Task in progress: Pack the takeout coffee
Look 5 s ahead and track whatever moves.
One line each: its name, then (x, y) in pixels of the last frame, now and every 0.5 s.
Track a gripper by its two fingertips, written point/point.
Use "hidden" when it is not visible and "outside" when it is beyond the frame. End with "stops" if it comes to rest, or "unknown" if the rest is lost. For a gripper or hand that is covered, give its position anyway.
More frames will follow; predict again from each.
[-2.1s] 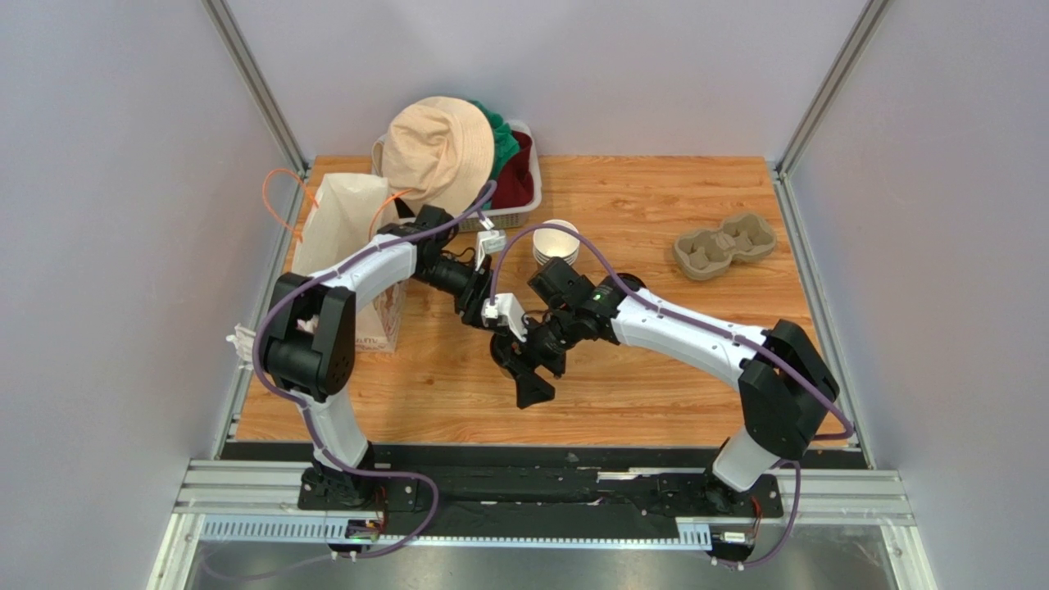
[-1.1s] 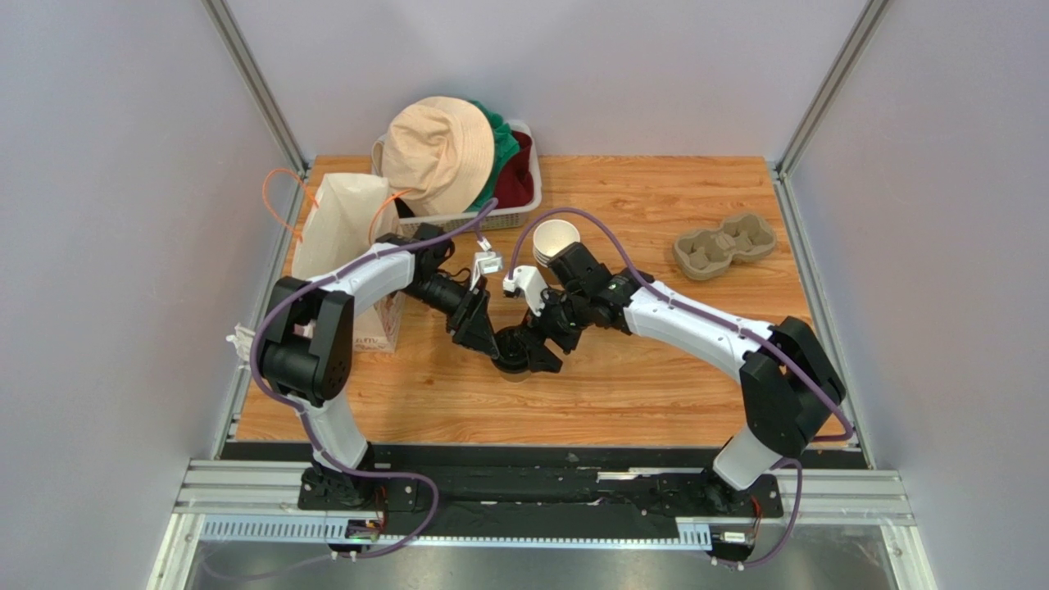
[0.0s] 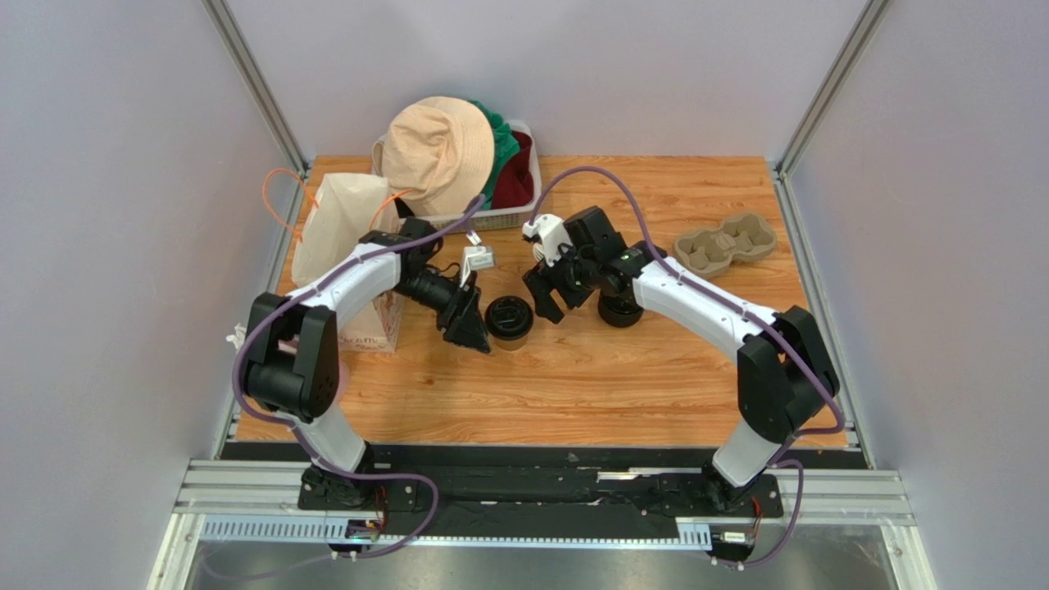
paper bag with orange handles: (351, 262) (351, 262) (352, 258) (352, 257) (352, 257) (352, 257) (352, 257) (352, 257) (349, 252) (352, 247) (336, 246)
robot's left gripper: (487, 335)/(490, 350) (477, 310)/(487, 326) (481, 309)/(493, 324) (481, 308)/(494, 323) (481, 308)/(494, 323) (481, 308)/(494, 323) (481, 308)/(493, 323) (478, 307)/(491, 322) (484, 315)/(493, 324) (489, 317)/(495, 323) (481, 309)/(488, 316)
robot's right gripper: (538, 312)/(563, 286) (518, 301)/(540, 285) (516, 310)/(538, 298) (513, 315)/(534, 306) stops

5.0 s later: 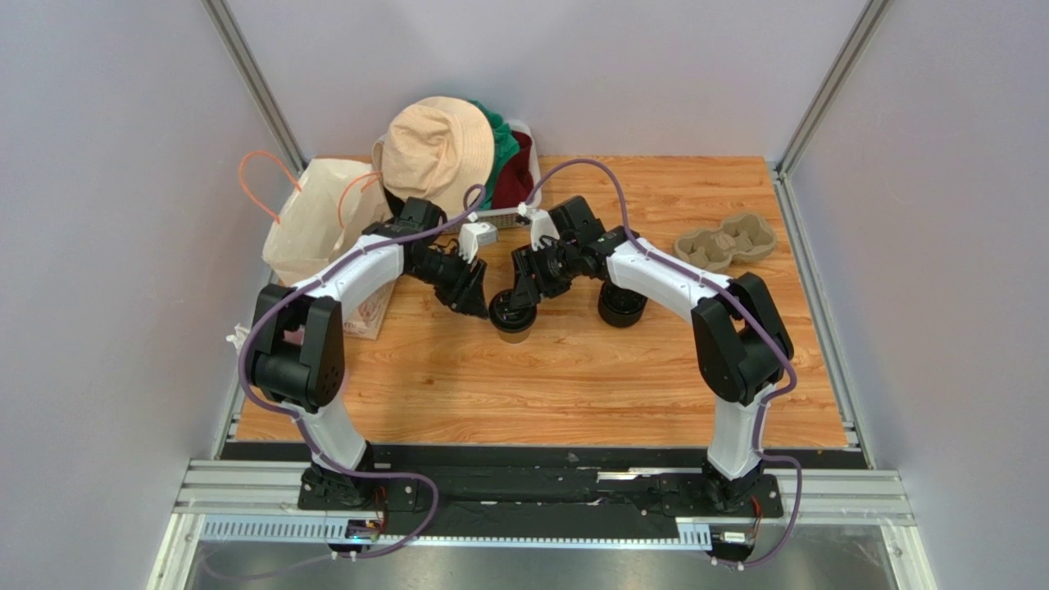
robot's left gripper: (481, 309)/(488, 316) (478, 303)/(486, 311) (483, 306)/(490, 312) (484, 307)/(492, 312) (487, 309)/(494, 314) (493, 312)/(498, 316) (489, 291)/(501, 302) (479, 242)/(496, 263) (413, 212)/(443, 244) (374, 235)/(414, 263) (338, 226)/(385, 248)
robot's right gripper: (512, 307)/(528, 300) (512, 307)/(528, 300) (512, 308)/(528, 300) (512, 308)/(528, 300) (512, 308)/(528, 300) (515, 309)/(532, 300) (518, 309)/(535, 299) (526, 309)/(552, 290) (529, 282)/(551, 257) (535, 292)/(543, 257) (531, 309)/(524, 278)

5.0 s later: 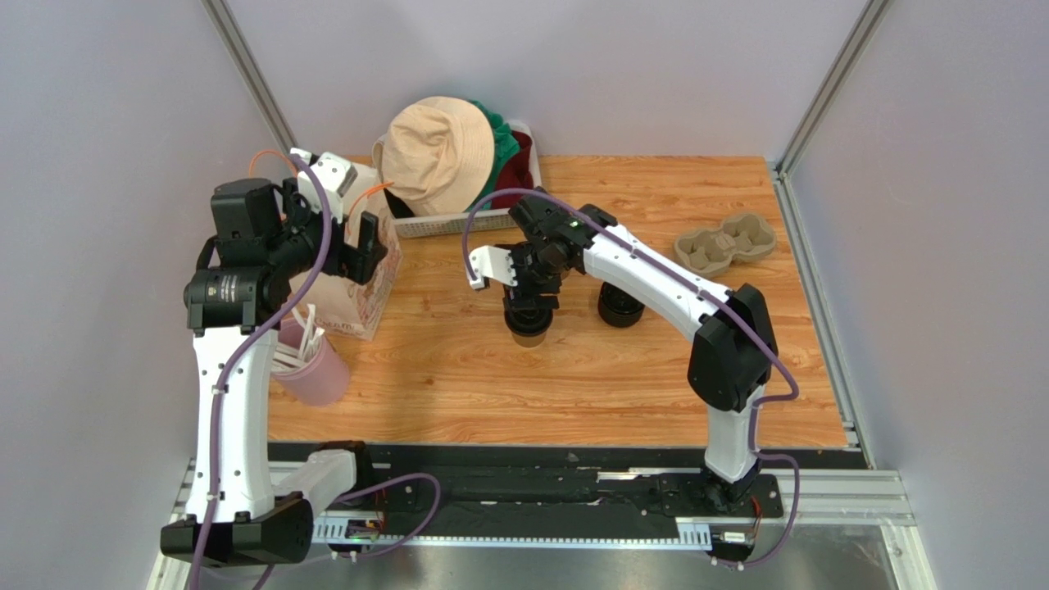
coffee cup with black lid: (528, 320) (528, 320) (525, 323) (526, 323) (531, 326) (535, 328) (542, 329) stops
robot's right gripper: (531, 308)/(525, 277) (522, 309)/(512, 286) (520, 314)/(509, 293) (517, 311)/(512, 303) (521, 308)/(520, 305) (529, 306)/(530, 303) (547, 307)/(548, 305) (547, 307)/(554, 298) (548, 302)/(550, 289) (546, 314)/(544, 299) (548, 311)/(546, 297)

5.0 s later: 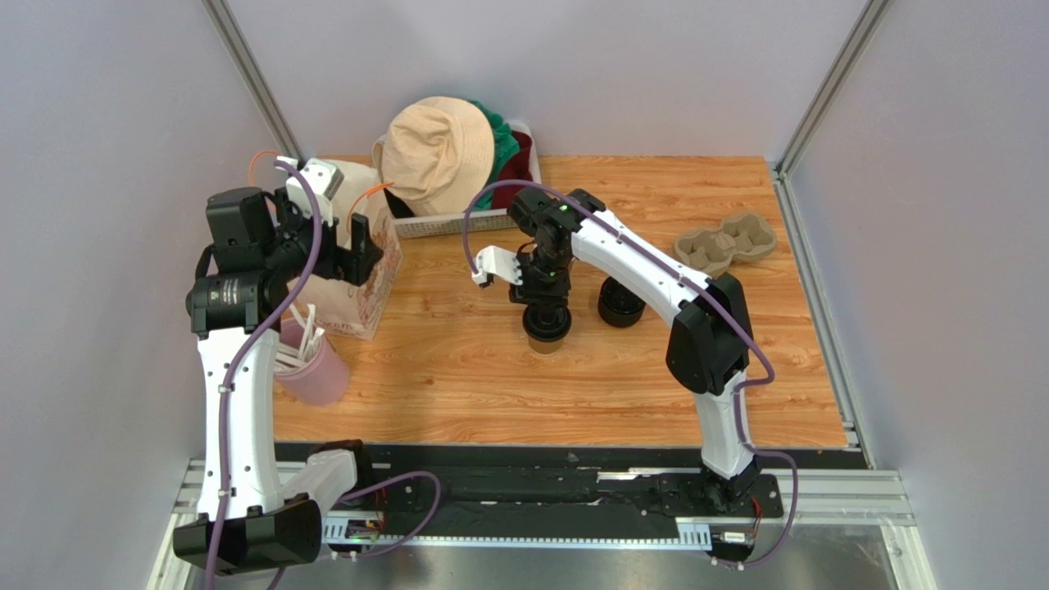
coffee cup with black lid: (546, 326) (544, 326) (544, 326) (544, 326) (544, 326) (550, 323) (557, 313) (567, 300) (568, 287) (574, 267) (603, 222)
paper bag with orange handles: (341, 249) (341, 249) (341, 249) (341, 249) (341, 249) (341, 249) (341, 250) (341, 253) (344, 256) (391, 275) (437, 295)
robot's left gripper: (334, 233)/(381, 250) (335, 235)/(381, 251) (335, 234)/(381, 251) (335, 234)/(381, 251) (335, 234)/(381, 251) (335, 234)/(381, 251) (310, 186)/(363, 210) (325, 182)/(370, 203) (379, 202)/(379, 202) (436, 226)/(436, 226) (487, 262)/(487, 262)
robot's right gripper: (548, 312)/(546, 297) (545, 311)/(543, 296) (546, 307)/(544, 293) (548, 306)/(546, 291) (546, 309)/(545, 297) (548, 305)/(548, 305) (560, 290)/(560, 290) (576, 276)/(576, 276) (583, 266)/(583, 265) (589, 245)/(589, 245) (634, 203)/(634, 203)

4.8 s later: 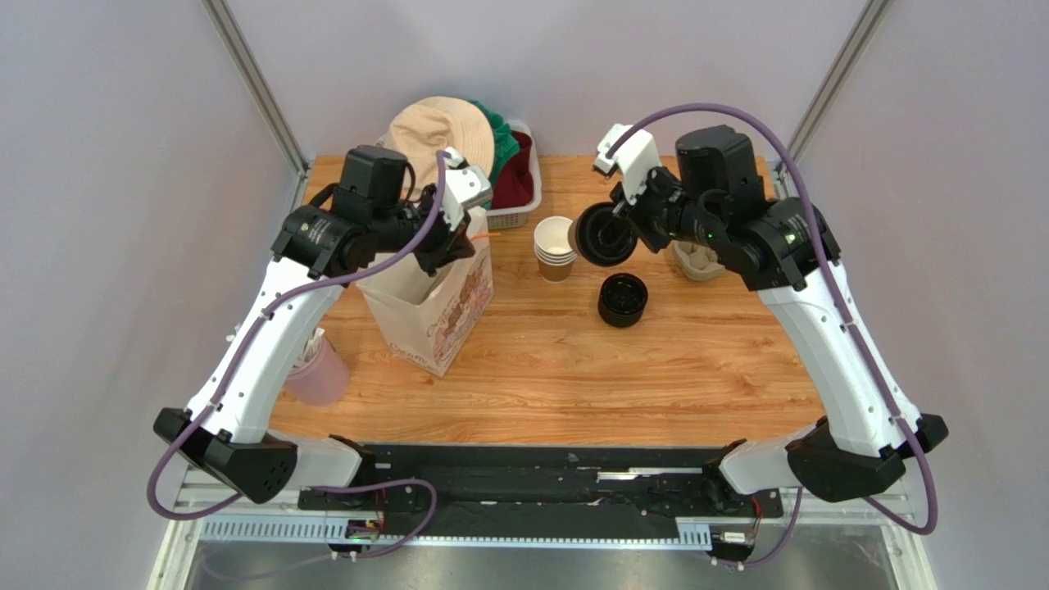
coffee cup with black lid: (601, 236) (605, 192) (547, 172) (499, 215) (477, 249) (468, 277) (468, 294) (467, 307) (456, 320) (455, 330) (454, 336)
paper bag with orange handles: (428, 290) (459, 305) (459, 303) (459, 305) (459, 305) (457, 304) (463, 308) (469, 313) (462, 308) stops
robot's left gripper: (475, 252)/(475, 252) (488, 241)/(504, 284) (414, 179)/(451, 224) (395, 176)/(426, 205) (418, 205)/(419, 206) (424, 205)/(424, 205) (449, 219)/(449, 219) (440, 211)/(440, 211) (421, 202)/(421, 202) (418, 203)/(418, 203) (410, 201)/(410, 201)
robot's right gripper: (622, 216)/(622, 216) (630, 177)/(630, 176) (573, 155)/(573, 155) (515, 191)/(515, 191) (492, 232)/(492, 232) (485, 252)/(485, 252) (493, 288)/(493, 288) (480, 281)/(480, 281) (464, 301)/(464, 301) (460, 315)/(460, 315) (461, 328)/(461, 328)

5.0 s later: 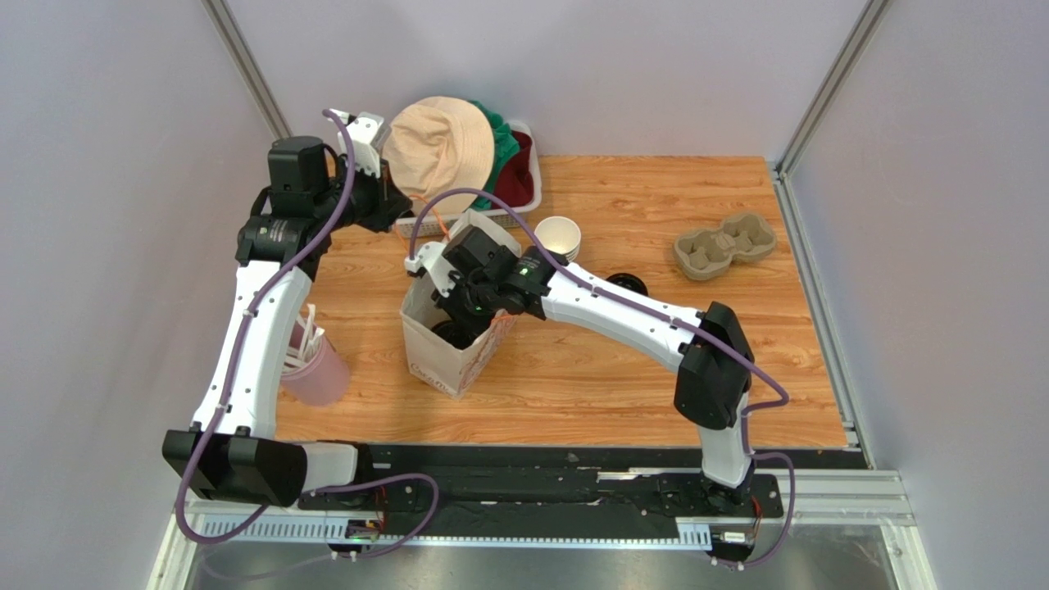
paper bag with orange handles: (461, 306) (459, 309) (457, 313) (453, 318) (447, 328) (439, 336) (460, 326) (471, 323) (466, 322) (465, 314) (466, 310)
robot's left gripper: (410, 201)/(410, 201) (406, 202)/(406, 202) (383, 202)/(383, 202) (388, 203)/(388, 203) (390, 204)/(390, 204) (391, 203)/(391, 203) (392, 204)/(392, 204) (391, 203)/(396, 204) (396, 203)/(402, 204) stops
robot's right gripper: (460, 329)/(460, 329) (457, 335)/(457, 335) (462, 338)/(462, 338) (456, 344)/(457, 343) (456, 350)/(457, 348) (458, 376)/(470, 344) (451, 364)/(464, 318) (445, 350)/(458, 302) (446, 331)/(461, 283) (451, 276)/(476, 230) (462, 236)/(494, 193)

